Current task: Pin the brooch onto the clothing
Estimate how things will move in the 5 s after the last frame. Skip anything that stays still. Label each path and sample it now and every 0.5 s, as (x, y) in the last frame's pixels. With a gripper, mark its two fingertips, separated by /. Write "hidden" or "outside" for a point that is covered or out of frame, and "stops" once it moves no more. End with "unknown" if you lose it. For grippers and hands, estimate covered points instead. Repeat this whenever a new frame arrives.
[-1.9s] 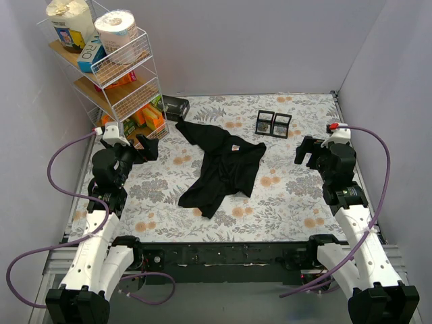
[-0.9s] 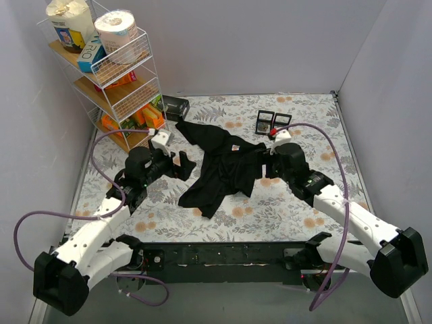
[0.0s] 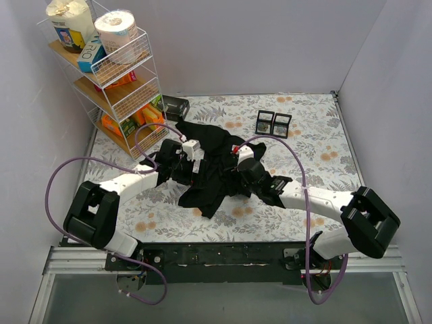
black T-shirt: (221, 166) (221, 166) (221, 166) (216, 167) (213, 171) (219, 161) (220, 157) (216, 162) stops
robot's left gripper: (193, 180)/(209, 185) (203, 187)/(206, 188) (200, 182)/(200, 182) (189, 169)/(189, 169) (172, 153)/(172, 153) (169, 152)/(169, 152) (167, 158)/(167, 158) (168, 161)/(168, 161) (166, 165)/(174, 163) (155, 167)/(174, 162) (150, 172)/(170, 167)
robot's right gripper: (227, 185)/(244, 179) (235, 182)/(238, 181) (241, 180)/(241, 180) (265, 169)/(265, 169) (275, 138)/(275, 138) (272, 100)/(272, 100) (243, 90)/(243, 90) (216, 120)/(235, 115) (250, 168)/(268, 164) (256, 181)/(271, 178) (256, 183)/(268, 180)

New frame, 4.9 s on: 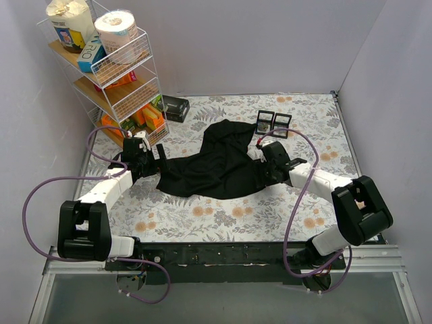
black T-shirt: (217, 163) (220, 165) (223, 168) (224, 169) (224, 169) (224, 169) (224, 169) (226, 160) (229, 136) (233, 111) (234, 132)
robot's left gripper: (150, 172)/(170, 167) (159, 167)/(180, 166) (171, 172)/(190, 171) (170, 196)/(187, 190) (168, 201)/(177, 196) (170, 206)/(177, 204) (174, 204)/(179, 203) (179, 202)/(179, 202) (183, 157)/(183, 157) (161, 70)/(161, 70) (146, 51)/(146, 51)
robot's right gripper: (256, 183)/(269, 180) (259, 180)/(259, 180) (278, 174)/(278, 174) (280, 177)/(280, 177) (279, 175)/(279, 175) (277, 175)/(277, 175) (277, 175)/(277, 175) (275, 175)/(275, 175) (277, 148)/(277, 148) (312, 58)/(312, 58) (325, 51)/(325, 51)

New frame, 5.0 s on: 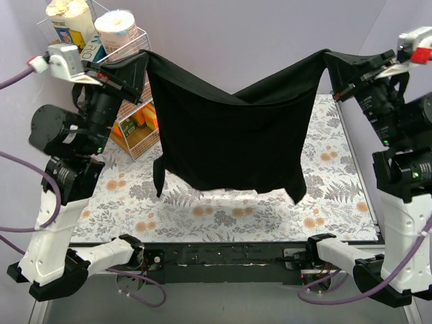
black T-shirt: (234, 134) (230, 128) (239, 90) (238, 126) (237, 163) (236, 177) (233, 180) (232, 180) (231, 180) (221, 185) (222, 183)
robot's left gripper: (148, 51)/(148, 51) (172, 43)/(172, 43) (174, 65)/(174, 65) (180, 84)/(180, 84) (177, 170)/(177, 170) (174, 191)/(184, 180) (183, 177)/(201, 173) (205, 200)/(223, 202) (205, 209)/(222, 211) (216, 220)/(231, 224) (233, 223)/(247, 227)
robot's right gripper: (324, 51)/(324, 51) (288, 50)/(288, 50) (307, 55)/(307, 55) (337, 33)/(337, 33) (229, 66)/(229, 66) (188, 149)/(205, 138) (258, 154)/(279, 154) (271, 169)/(290, 171) (272, 172)/(287, 174) (262, 166)/(262, 166) (229, 147)/(229, 147)

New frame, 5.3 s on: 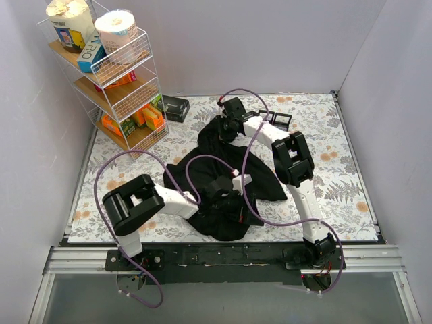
black T-shirt: (224, 180) (223, 179) (222, 179) (222, 179) (221, 178) (227, 172) (231, 168) stops
robot's left gripper: (250, 220)/(264, 225) (259, 191)/(274, 201) (189, 159)/(209, 163) (170, 169)/(191, 172) (177, 174)/(182, 175) (178, 173)/(178, 173) (177, 171)/(193, 172) (194, 172)/(210, 178) (198, 177)/(205, 180) (200, 177)/(200, 177) (192, 167)/(192, 167)
robot's right gripper: (218, 139)/(218, 139) (219, 124)/(234, 121) (247, 159)/(264, 157) (251, 197)/(266, 195) (244, 202)/(250, 201) (256, 185)/(256, 185) (257, 165)/(271, 162) (254, 180)/(269, 177) (251, 184)/(265, 181) (257, 184)/(270, 180) (267, 178)/(267, 177)

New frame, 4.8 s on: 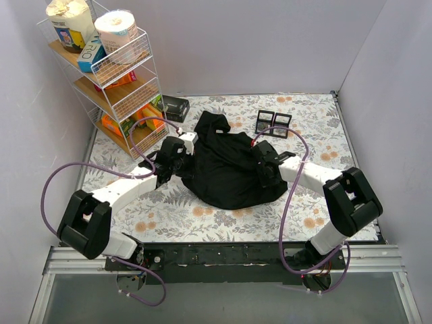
black T-shirt: (231, 166) (229, 171) (228, 175) (228, 176) (228, 176) (228, 176) (228, 176) (228, 170) (225, 154) (219, 129) (225, 108)
robot's left gripper: (197, 171)/(197, 171) (176, 174)/(176, 174) (170, 183)/(184, 178) (176, 193)/(187, 190) (178, 195)/(187, 193) (178, 193)/(185, 191) (182, 191)/(183, 190) (179, 177)/(179, 177) (166, 132)/(166, 132) (139, 64)/(139, 64) (168, 56)/(168, 56)
robot's right gripper: (268, 183)/(268, 183) (274, 181)/(274, 181) (274, 203)/(291, 204) (275, 206)/(291, 206) (273, 206)/(288, 207) (272, 208)/(288, 208) (274, 210)/(288, 211) (282, 211)/(282, 211) (286, 148)/(286, 148) (321, 70)/(321, 70) (289, 58)/(289, 58)

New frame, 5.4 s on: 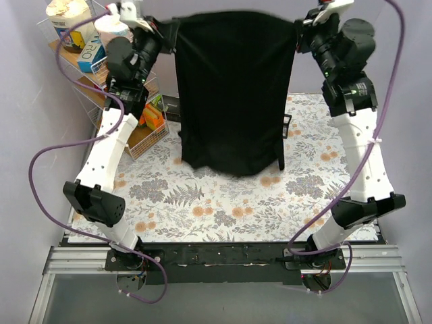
black T-shirt: (234, 91) (222, 110) (217, 148) (217, 157) stops
robot's left gripper: (176, 17)/(176, 17) (157, 106)/(157, 106) (171, 176)/(171, 176) (172, 190)/(174, 188) (170, 190)/(182, 181) (180, 179)/(196, 173) (168, 187)/(185, 181) (164, 191)/(178, 185) (164, 191)/(174, 187) (168, 190)/(173, 188) (171, 192)/(171, 192)
robot's right gripper: (296, 19)/(296, 19) (301, 92)/(301, 92) (279, 180)/(279, 180) (282, 190)/(282, 190) (276, 192)/(288, 193) (240, 203)/(251, 198) (222, 197)/(232, 190) (223, 195)/(234, 188) (227, 199)/(238, 192) (228, 200)/(238, 193) (225, 194)/(236, 188)

